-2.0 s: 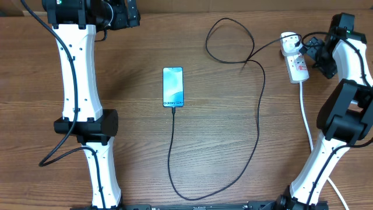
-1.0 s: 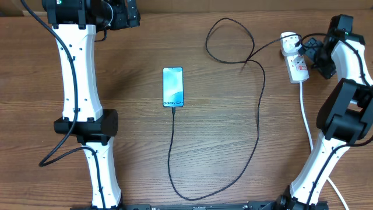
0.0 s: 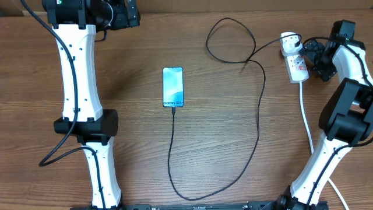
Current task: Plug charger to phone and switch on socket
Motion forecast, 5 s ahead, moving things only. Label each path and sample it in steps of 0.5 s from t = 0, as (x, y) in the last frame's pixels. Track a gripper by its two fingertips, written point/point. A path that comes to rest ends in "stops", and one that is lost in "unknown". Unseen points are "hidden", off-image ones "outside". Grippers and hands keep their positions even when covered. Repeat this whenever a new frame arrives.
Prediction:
robot's right gripper: (301, 56)/(318, 74) (297, 58)/(314, 76) (298, 61)/(318, 78) (325, 38)/(355, 54) (331, 79)/(370, 95) (335, 103)/outside (310, 90)/(355, 88) (275, 105)/(310, 99) (265, 115)/(297, 109) (260, 119)/(290, 115) (260, 119)/(290, 115)

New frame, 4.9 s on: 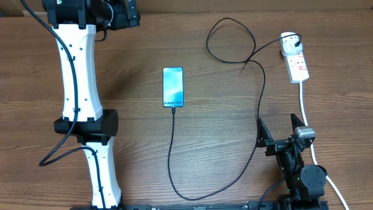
robot's left gripper: (107, 24)/(138, 17) (107, 24)/(138, 17) (96, 30)/(129, 24) (54, 65)/(98, 56) (44, 101)/(87, 91) (60, 112)/(101, 106) (77, 117)/(114, 114) (86, 120)/(120, 119) (91, 124)/(124, 123) stops

